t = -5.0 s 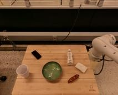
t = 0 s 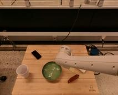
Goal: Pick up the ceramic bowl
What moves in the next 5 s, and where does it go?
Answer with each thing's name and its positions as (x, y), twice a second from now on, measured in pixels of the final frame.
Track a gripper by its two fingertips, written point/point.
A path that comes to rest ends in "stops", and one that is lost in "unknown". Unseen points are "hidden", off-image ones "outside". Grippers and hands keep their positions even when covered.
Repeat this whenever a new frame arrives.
robot's right gripper: (72, 72)/(61, 64) (70, 74)/(60, 66) (70, 75)/(59, 68) (70, 76)/(60, 68) (70, 76)/(60, 68) (70, 75)/(61, 68) (69, 74)/(61, 69) (67, 72)/(64, 70) (67, 71)/(65, 70) (68, 72)/(64, 69) (70, 73)/(63, 68)

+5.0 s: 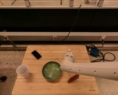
robot's right gripper: (70, 73)/(63, 68) (71, 75)/(62, 67) (71, 75)/(62, 67) (71, 74)/(62, 67) (69, 73)/(64, 68) (69, 73)/(63, 68) (70, 74)/(62, 67) (68, 72)/(64, 69) (70, 74)/(62, 67) stops

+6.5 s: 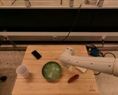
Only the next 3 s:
green ceramic bowl: (52, 71) (52, 71) (52, 71) (53, 71) (54, 71) (55, 69) (55, 68)
robot's right gripper: (70, 71)/(60, 64) (69, 76)/(58, 68) (68, 79)/(57, 72) (65, 78)/(58, 75) (62, 75)/(62, 75) (63, 73)/(62, 73) (64, 71)/(63, 71)

